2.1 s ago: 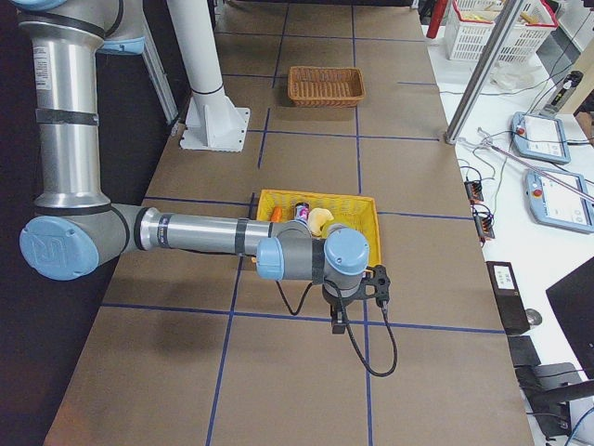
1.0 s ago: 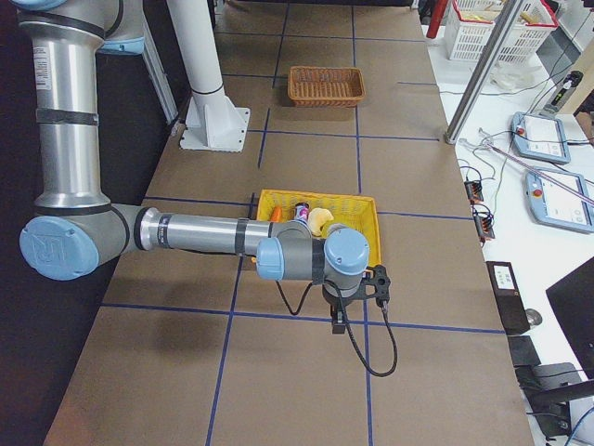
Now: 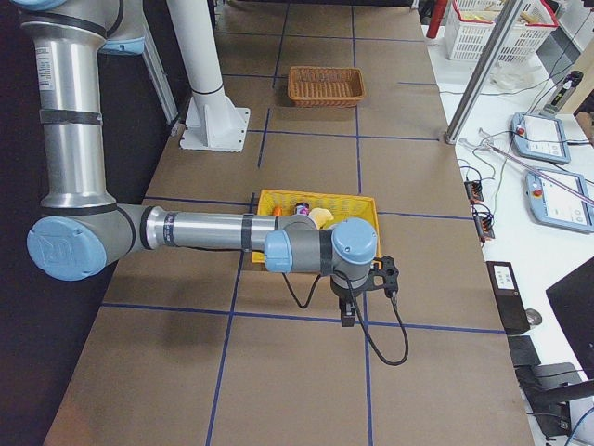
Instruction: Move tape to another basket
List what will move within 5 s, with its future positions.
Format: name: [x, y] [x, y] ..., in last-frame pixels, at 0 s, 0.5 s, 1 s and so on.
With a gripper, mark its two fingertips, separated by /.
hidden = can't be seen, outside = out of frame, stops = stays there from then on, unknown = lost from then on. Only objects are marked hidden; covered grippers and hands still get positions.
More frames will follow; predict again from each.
yellow tape roll: hidden [337, 239] [337, 239] [337, 239] [337, 239] [337, 239] [337, 239] [337, 239] [337, 239] [341, 229] [348, 211]
left gripper: [347, 327]/[348, 321] [380, 278]/[379, 273] [376, 258]/[376, 253] [367, 242]/[367, 237] [359, 248]/[359, 242] [353, 254]/[353, 248] [352, 256]/[352, 250] [350, 254]/[350, 249] [348, 253]/[349, 248] [349, 242]/[350, 237] [353, 224]/[354, 219]

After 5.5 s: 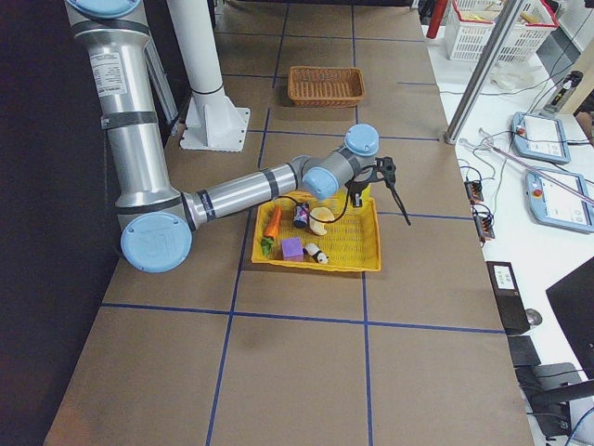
yellow tape roll: [355, 193] [351, 154] [346, 116] [334, 88] [315, 75] [295, 61] [291, 60] stops
left gripper: [357, 206]/[357, 202] [350, 162]/[350, 157] [342, 117]/[343, 112] [329, 89]/[330, 84] [310, 82]/[311, 75] [291, 74]/[292, 67] [288, 73]/[288, 66] [285, 73]/[286, 66] stops
right gripper: outside outside outside [341, 30]/[342, 26] [328, 38]/[329, 33] [316, 45]/[317, 40] [307, 46]/[309, 40] [299, 47]/[301, 39] [294, 48]/[296, 40] stops

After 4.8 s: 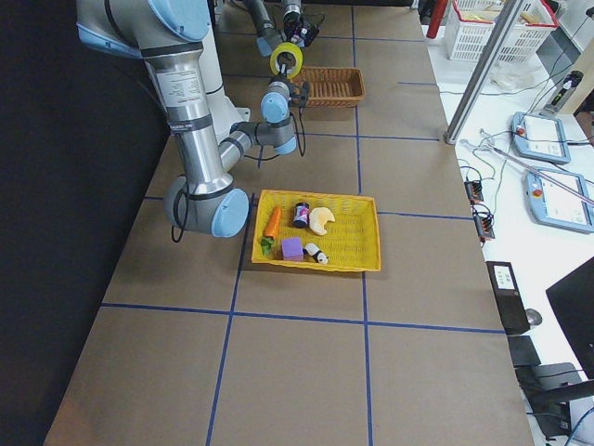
yellow tape roll: [286, 60] [288, 59] [292, 56] [302, 52] [312, 56] [320, 65] [325, 73] [327, 78] [325, 81] [324, 85] [323, 86]
left gripper: [282, 73]/[283, 66] [282, 73]/[283, 65] [286, 74]/[288, 65] [301, 76]/[303, 67] [326, 90]/[326, 82] [349, 123]/[350, 115] [365, 168]/[366, 161] [373, 201]/[374, 195] [374, 224]/[375, 217] [374, 246]/[376, 240] [368, 278]/[369, 271]
right gripper: [293, 50]/[296, 42] [296, 50]/[298, 43] [301, 49]/[303, 43] [309, 46]/[311, 41] [318, 54]/[319, 49] [324, 65]/[324, 61] [327, 75]/[327, 71] [330, 75]/[330, 70] [333, 65]/[333, 61] [335, 55]/[335, 51] [343, 40]/[343, 36]

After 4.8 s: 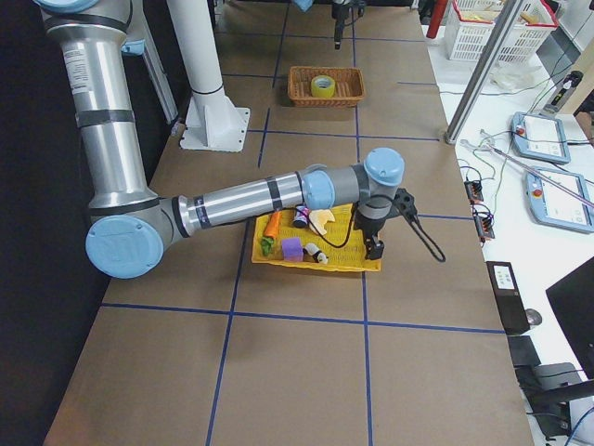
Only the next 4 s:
left gripper: [374, 259]/[376, 253] [359, 303]/[360, 297] [350, 322]/[351, 315] [346, 322]/[347, 316] [342, 322]/[343, 317] [342, 322]/[343, 317] [341, 324]/[342, 319] stops
right gripper: [337, 49]/[337, 46] [351, 27]/[351, 24] outside outside outside outside outside outside outside

